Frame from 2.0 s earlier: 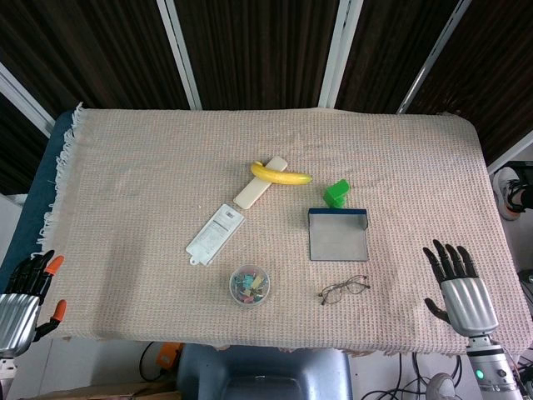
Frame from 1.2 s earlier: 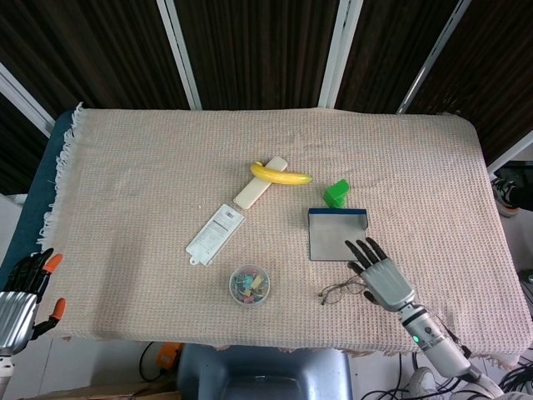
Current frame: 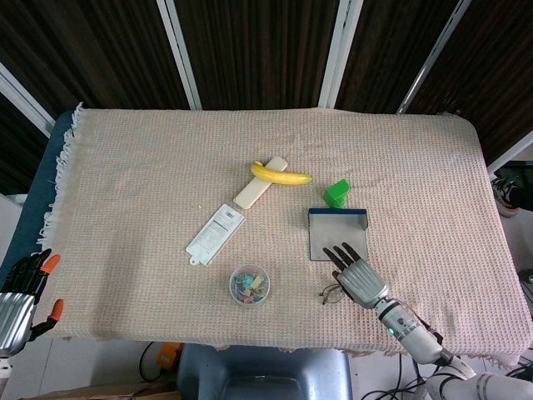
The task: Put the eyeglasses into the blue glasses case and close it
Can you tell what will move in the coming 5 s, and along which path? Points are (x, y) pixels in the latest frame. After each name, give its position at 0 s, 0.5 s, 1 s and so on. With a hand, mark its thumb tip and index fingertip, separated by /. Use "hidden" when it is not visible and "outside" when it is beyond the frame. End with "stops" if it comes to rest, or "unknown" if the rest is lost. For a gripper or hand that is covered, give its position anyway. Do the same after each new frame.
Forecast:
thin-framed eyeglasses: (344, 289) (342, 280) (340, 246) (336, 228) (334, 223) (334, 223) (334, 223) (334, 223) (332, 219) (330, 211) (328, 209)
blue glasses case: (338, 234) (338, 234) (338, 234) (338, 234) (338, 234) (338, 234) (338, 234) (338, 233) (336, 229) (333, 219) (331, 212)
green plastic block: (336, 193) (336, 193) (336, 193) (336, 193) (336, 193) (336, 193) (336, 193) (336, 193) (335, 189) (333, 182) (333, 181)
right robot hand: (341, 287)/(333, 273) (341, 277)/(335, 264) (341, 244)/(338, 229) (337, 227)/(336, 213) (336, 227)/(333, 209) (341, 244)/(336, 216) (351, 273)/(342, 247) (344, 266)/(337, 241) (344, 257)/(340, 233) (343, 242)/(339, 219) (341, 231)/(337, 212)

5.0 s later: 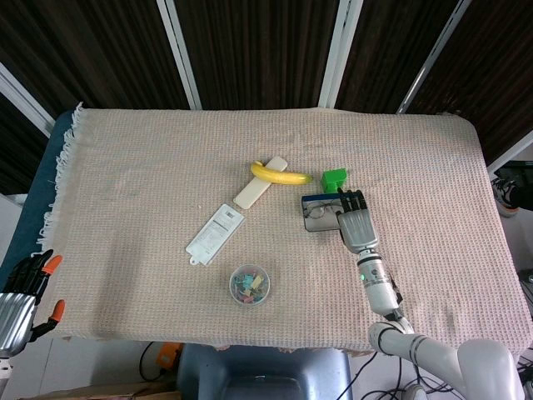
thin-framed eyeglasses: (328, 209) (330, 224) (330, 249) hidden hidden hidden hidden hidden hidden hidden hidden
blue glasses case: (331, 212) (331, 225) (331, 249) stops
right robot hand: (341, 231)/(337, 212) (342, 239)/(339, 222) (346, 258)/(342, 243) (343, 250)/(339, 234) (340, 243)/(335, 227) (341, 239)/(333, 217) (347, 250)/(335, 218) (343, 260)/(328, 229) (339, 260)/(326, 230) (337, 259)/(322, 225) (353, 260)/(336, 219)

